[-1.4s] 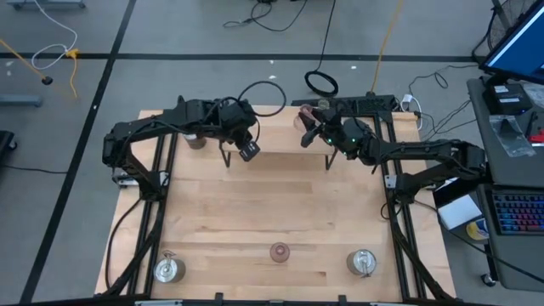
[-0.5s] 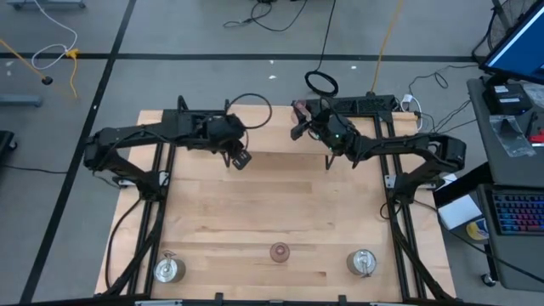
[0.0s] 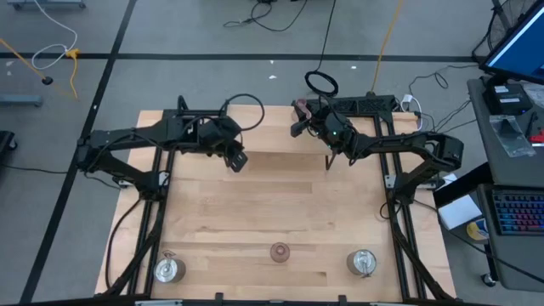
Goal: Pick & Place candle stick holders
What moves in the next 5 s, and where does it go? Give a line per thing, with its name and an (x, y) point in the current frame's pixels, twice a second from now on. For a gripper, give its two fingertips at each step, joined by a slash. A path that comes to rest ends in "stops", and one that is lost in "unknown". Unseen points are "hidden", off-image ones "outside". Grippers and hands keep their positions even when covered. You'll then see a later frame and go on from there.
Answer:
robot's left gripper: (241, 144)/(244, 147) (244, 147)/(247, 150) (245, 149)/(247, 152) (244, 148)/(247, 152) (245, 150)/(247, 154) stops
robot's right gripper: (295, 103)/(301, 100) (294, 105)/(300, 102) (295, 106)/(301, 103) (295, 106)/(301, 103) (293, 107)/(302, 103) (293, 106)/(302, 101) (294, 107)/(302, 103) (292, 107)/(303, 102) (291, 104)/(301, 98) (292, 101)/(301, 95) (323, 76)/(328, 74)

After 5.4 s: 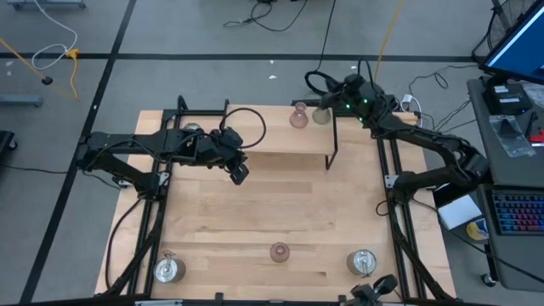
robot's left gripper: (245, 153)/(248, 157) (245, 153)/(248, 156) (245, 153)/(248, 156) (245, 153)/(248, 156) (245, 153)/(248, 156) (245, 153)/(248, 156) (245, 153)/(248, 157) (245, 158)/(248, 161) (246, 169)/(248, 173) (257, 184)/(259, 188) (258, 200)/(261, 204)
robot's right gripper: (327, 78)/(327, 78) (330, 82)/(330, 82) (327, 86)/(327, 86) (324, 90)/(324, 90) (323, 92)/(323, 92) (326, 93)/(326, 93) (336, 95)/(336, 95) (338, 126)/(338, 126) (329, 167)/(329, 167) (322, 202)/(322, 202) (317, 231)/(317, 231)

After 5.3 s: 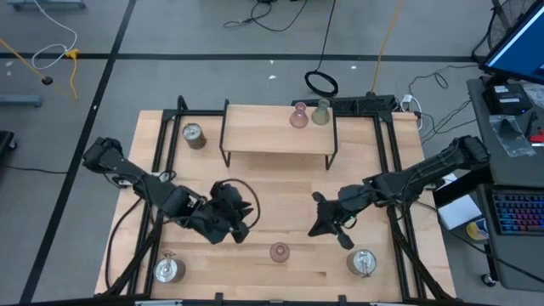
pink glass candlestick holder: (280, 252) (280, 252) (280, 252) (280, 252) (280, 252) (280, 252) (280, 252) (280, 252) (280, 247) (280, 242) (289, 205)
robot's left gripper: (252, 204)/(254, 208) (246, 217)/(248, 221) (238, 213)/(240, 217) (227, 206)/(228, 209) (221, 202)/(221, 206) stops
robot's right gripper: (308, 236)/(308, 236) (299, 237)/(299, 237) (292, 238)/(292, 238) (283, 243)/(283, 239) (284, 247)/(283, 238) (281, 248)/(281, 239) (279, 249)/(279, 240) (280, 247)/(280, 242) (279, 244)/(279, 242) (281, 237)/(281, 236) (287, 212)/(287, 211)

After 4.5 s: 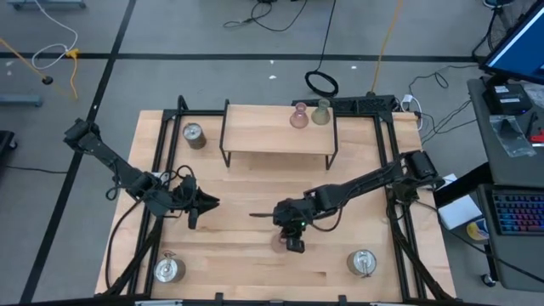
pink glass candlestick holder: (280, 242) (289, 205) (297, 172) (303, 153) (309, 135) (309, 131) (312, 133) stops
robot's right gripper: (281, 237)/(281, 236) (287, 212)/(287, 211) (302, 163)/(302, 162) (312, 134)/(312, 133) (317, 124)/(317, 124) (317, 127)/(318, 126) (322, 124)/(322, 124) (318, 128)/(319, 128) (318, 130)/(319, 129) (322, 128)/(323, 127) (318, 128)/(319, 127)

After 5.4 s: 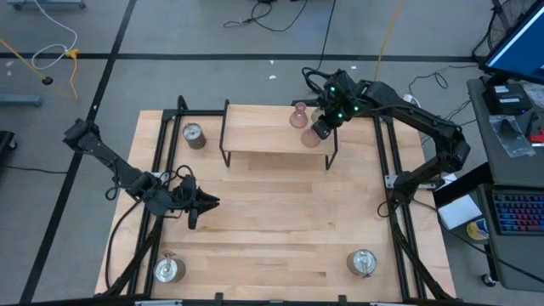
robot's right gripper: (317, 127)/(318, 126) (318, 128)/(319, 127) (317, 127)/(320, 124) (315, 126)/(319, 123) (314, 125)/(318, 121) (315, 124)/(319, 120) (320, 120)/(324, 116) (333, 133)/(335, 127) (342, 152)/(342, 151) (342, 162)/(342, 162) (350, 163)/(350, 163)

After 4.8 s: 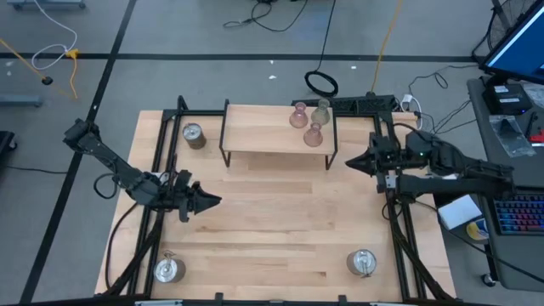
robot's left gripper: (221, 199)/(220, 202) (219, 196)/(219, 198) (223, 200)/(223, 203) (228, 230)/(229, 232) (215, 255)/(217, 256) (188, 271)/(192, 271) (176, 273)/(180, 273) (176, 282)/(180, 283) (169, 286)/(174, 286) (168, 282)/(172, 283) (167, 278)/(172, 280)

